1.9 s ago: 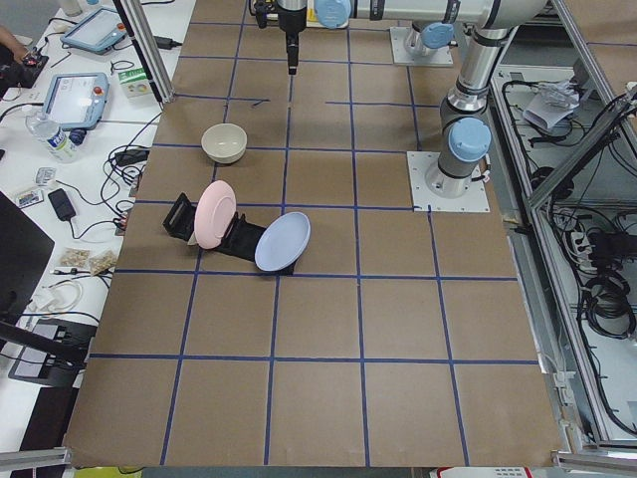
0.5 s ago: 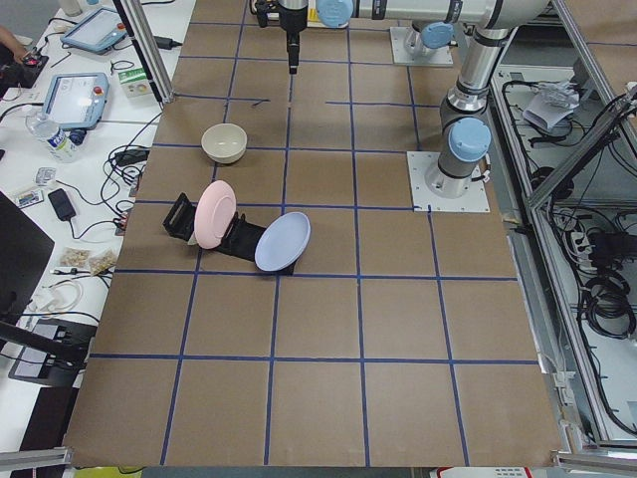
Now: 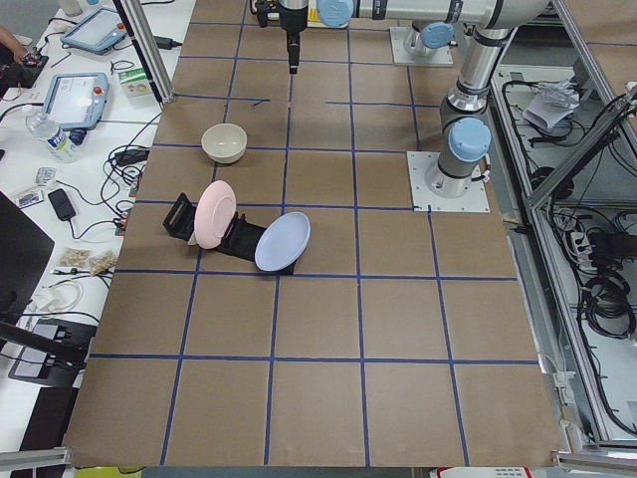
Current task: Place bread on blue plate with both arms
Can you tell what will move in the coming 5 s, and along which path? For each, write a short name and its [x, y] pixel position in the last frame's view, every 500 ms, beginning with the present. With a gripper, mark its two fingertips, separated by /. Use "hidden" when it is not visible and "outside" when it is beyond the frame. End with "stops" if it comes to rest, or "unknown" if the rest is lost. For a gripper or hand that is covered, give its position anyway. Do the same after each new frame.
robot's left gripper: [293, 75]/[292, 56] [293, 75]/[292, 56] [294, 76]/[292, 56] [294, 77]/[292, 57] [295, 79]/[293, 60] [288, 104]/[281, 83] [297, 161]/[278, 140] [315, 207]/[294, 186] [316, 243]/[295, 224] [317, 258]/[297, 241] [307, 266]/[293, 253]
robot's right gripper: outside outside outside outside outside outside [308, 3]/outside [313, 11]/outside [318, 19]/[318, 8] [320, 22]/[320, 12] [322, 25]/[321, 16]

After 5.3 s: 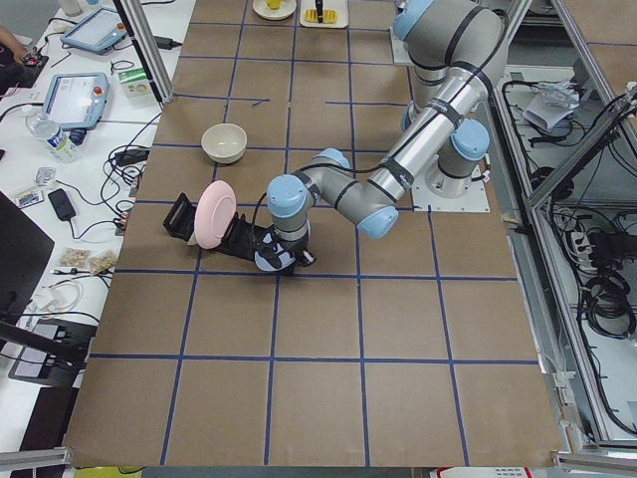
blue plate: [283, 241] [287, 235] [292, 229] [286, 183] [278, 130] [277, 109] [280, 105] [282, 101] stops
yellow ridged bread: [320, 15] [319, 13] [318, 11] hidden hidden hidden hidden [290, 20] hidden hidden hidden
robot's left gripper: [302, 264]/[293, 256] [299, 259]/[299, 259] [306, 245]/[306, 245] [313, 202]/[313, 202] [294, 148]/[294, 148] [287, 112]/[287, 112] [289, 112]/[289, 112] [293, 117]/[289, 109] [290, 111]/[281, 91] [286, 93]/[280, 74] [301, 73]/[297, 55]
robot's right gripper: [322, 26]/[321, 17] [321, 22]/[321, 20] [319, 19]/[319, 17] [314, 9]/[314, 8] [309, 1]/outside outside [293, 3]/[293, 2] [292, 22]/[292, 20] [288, 45]/[289, 44] [287, 69]/[287, 68] [288, 88]/[288, 87]

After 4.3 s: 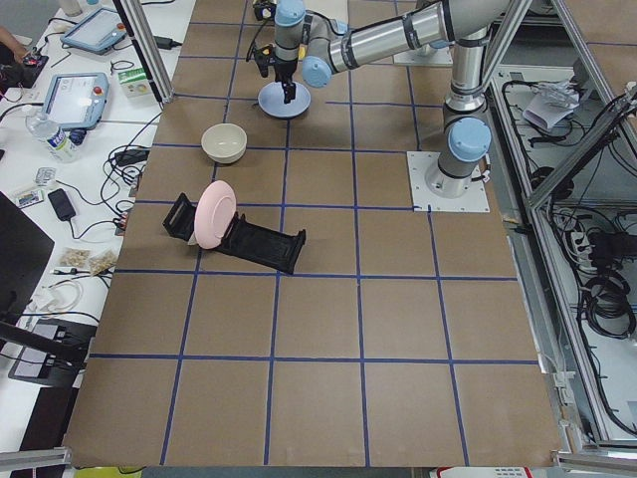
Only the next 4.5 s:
robot's left gripper: [286, 101]/[279, 82] [297, 76]/[292, 58] [302, 72]/[299, 54] [301, 71]/[300, 53] [301, 71]/[300, 53] [300, 71]/[299, 53] [300, 70]/[299, 52] [300, 70]/[299, 52] [293, 67]/[292, 49] [292, 67]/[291, 49]
robot's right gripper: [286, 63]/[286, 61] [288, 82]/[288, 81] [286, 95]/[287, 92] [278, 92]/[281, 81] [270, 42]/[272, 29] outside stops

